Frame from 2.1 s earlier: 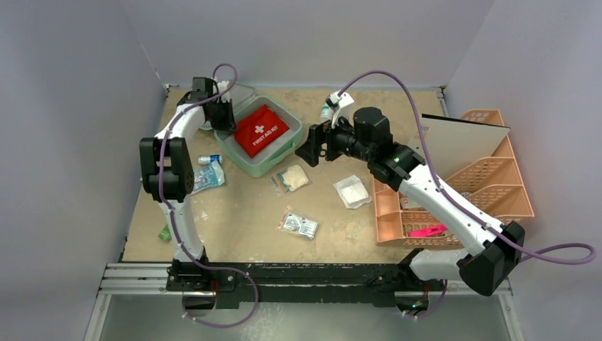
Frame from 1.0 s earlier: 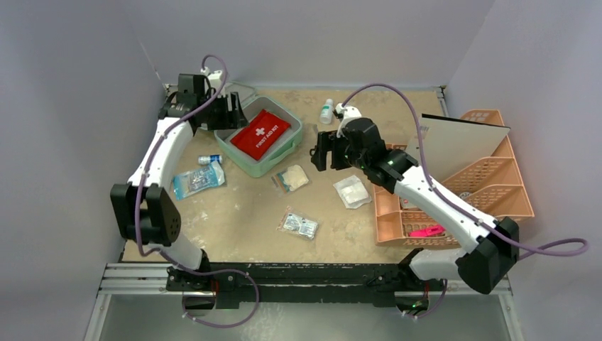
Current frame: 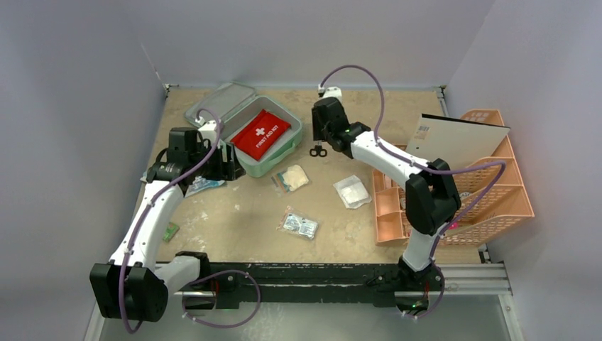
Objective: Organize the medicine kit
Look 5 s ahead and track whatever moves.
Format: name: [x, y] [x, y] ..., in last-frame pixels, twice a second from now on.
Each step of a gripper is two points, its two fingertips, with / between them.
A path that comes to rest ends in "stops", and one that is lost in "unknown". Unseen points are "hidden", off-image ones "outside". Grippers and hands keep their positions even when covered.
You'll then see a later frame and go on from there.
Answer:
brown bottle with orange cap: hidden [355, 133] [354, 133] [354, 133] [352, 134] [334, 131] [291, 155] [281, 156] [281, 154] [279, 141] [278, 130]
robot's left gripper: [228, 170]/[245, 171] [227, 170]/[244, 171] [225, 170]/[242, 172] [223, 170]/[241, 171] [223, 169]/[240, 171] [237, 154]/[251, 158] [263, 143]/[274, 151] [279, 150]/[287, 155] [281, 150]/[286, 154] [277, 143]/[283, 146] [275, 124]/[282, 127]
robot's right gripper: [319, 130]/[331, 129] [352, 127]/[366, 126] [352, 125]/[363, 124] [353, 124]/[362, 123] [352, 124]/[358, 124] [339, 119]/[346, 118] [299, 139]/[303, 139] [289, 138]/[292, 138] [288, 137]/[292, 137] [301, 128]/[320, 129] [313, 130]/[335, 131]

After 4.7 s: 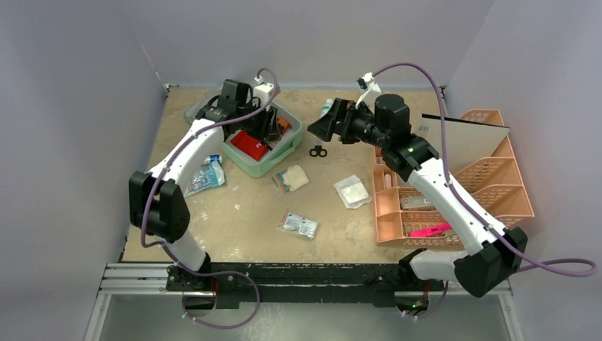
robot's left gripper: [273, 134]/[280, 137] [275, 128]/[282, 131] [280, 134]/[289, 137] [278, 131]/[289, 134] [267, 142]/[272, 143] [259, 141]/[262, 142] [254, 137]/[258, 138] [250, 135]/[260, 138] [253, 142]/[271, 150] [249, 142]/[266, 151] [244, 138]/[261, 147]
robot's right gripper: [310, 127]/[330, 128] [315, 132]/[338, 131] [319, 131]/[342, 130] [320, 131]/[343, 128] [320, 131]/[343, 128] [321, 133]/[345, 131] [323, 132]/[347, 130] stops

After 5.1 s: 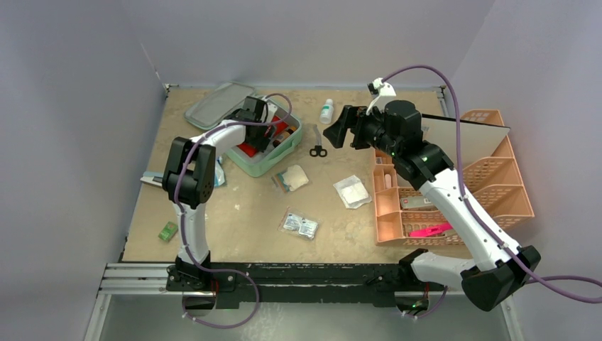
white bottle with teal label: [326, 111] hidden hidden [327, 111] [328, 113] [329, 116] [329, 118] [317, 127] [301, 137] [294, 141] [290, 141]
robot's left gripper: [245, 138]/[261, 147] [248, 119]/[270, 127] [250, 164]/[271, 171] [248, 167]/[269, 175] [242, 164]/[263, 171] [236, 161]/[256, 165] [237, 154]/[256, 155] [254, 144]/[266, 137] [282, 138]/[289, 131] [293, 139]/[297, 136] [292, 140]/[297, 138]
robot's right gripper: [326, 130]/[351, 128] [320, 121]/[340, 122] [317, 115]/[331, 117] [324, 109]/[339, 112] [325, 112]/[336, 115] [327, 117]/[336, 119] [327, 118]/[337, 120] [312, 142]/[320, 143] [296, 144]/[304, 145] [292, 147]/[300, 148] [288, 149]/[302, 150]

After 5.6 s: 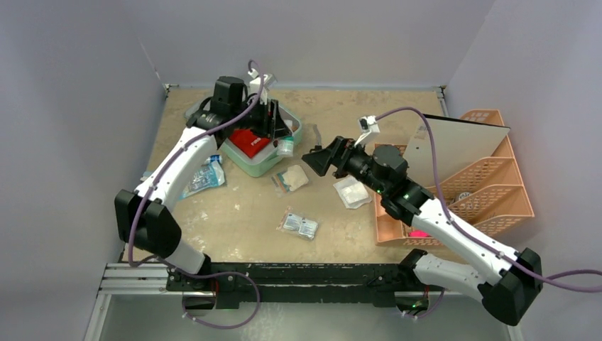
white bottle with teal label: [285, 141] [288, 188] [291, 209] [292, 209] [292, 209] [292, 209] [291, 209] [280, 186] [271, 172] [268, 169] [262, 142]
robot's left gripper: [283, 130]/[291, 133] [261, 136]/[267, 138] [258, 146]/[271, 146] [258, 173]/[270, 168] [255, 181]/[268, 175] [243, 175]/[258, 171] [242, 176]/[258, 172] [250, 175]/[265, 170] [263, 164]/[274, 158] [269, 161]/[274, 157] [262, 136]/[272, 136]
robot's right gripper: [303, 156]/[322, 154] [311, 153]/[332, 152] [308, 170]/[328, 168] [310, 164]/[332, 161] [312, 177]/[325, 174] [292, 209]/[305, 203] [290, 213]/[299, 208] [281, 196]/[290, 192] [267, 172]/[275, 171] [266, 171]/[274, 169] [282, 183]/[300, 178]

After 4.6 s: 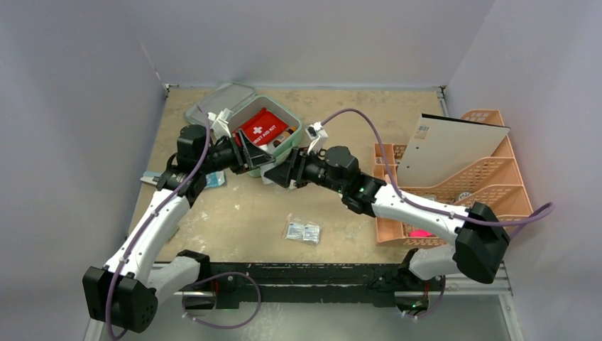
white bottle with teal label: [268, 169] [261, 136] [262, 141] [263, 146] [264, 151] [265, 151] [266, 151] [266, 152] [266, 152] [266, 152] hidden
robot's left gripper: [268, 160]/[274, 157] [261, 128]/[271, 129] [255, 136]/[264, 139] [259, 146]/[268, 149] [264, 148]/[274, 151] [264, 145]/[275, 148] [249, 136]/[265, 139] [241, 174]/[258, 177] [240, 176]/[257, 179] [239, 176]/[256, 179] [250, 172]/[264, 172]
robot's right gripper: [265, 173]/[277, 171] [286, 183]/[304, 178] [294, 186]/[313, 179] [294, 186]/[314, 179] [295, 187]/[316, 179] [296, 189]/[318, 182] [297, 185]/[313, 181] [302, 169]/[315, 168] [299, 176]/[309, 175] [304, 174]/[305, 174] [306, 163]/[306, 163]

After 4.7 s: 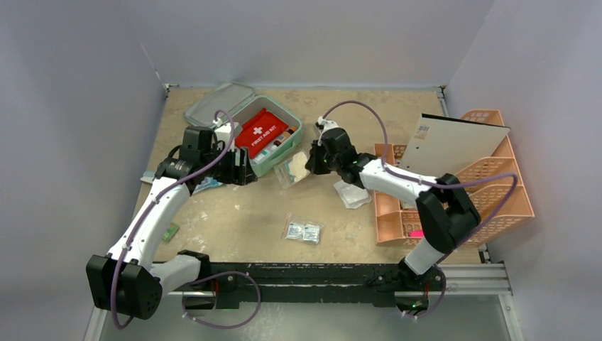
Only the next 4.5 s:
clear bag of cream gloves: [293, 170] [287, 163] [281, 157] [273, 148] [265, 126] [261, 114] [261, 118] [261, 121] stops
robot's left gripper: [240, 175]/[257, 177] [256, 166]/[270, 164] [268, 156]/[276, 153] [275, 146]/[275, 146] [269, 114]/[269, 114] [260, 110]/[261, 109] [262, 112]/[262, 111] [257, 117]/[257, 117] [252, 120]/[256, 116] [249, 120]/[256, 114]
robot's right gripper: [306, 166]/[306, 166] [302, 159]/[302, 159] [294, 152]/[294, 152] [292, 157]/[298, 157] [294, 162]/[310, 163] [294, 165]/[312, 166] [293, 164]/[312, 164] [293, 164]/[312, 165] [294, 166]/[313, 167] [302, 166]/[324, 170]

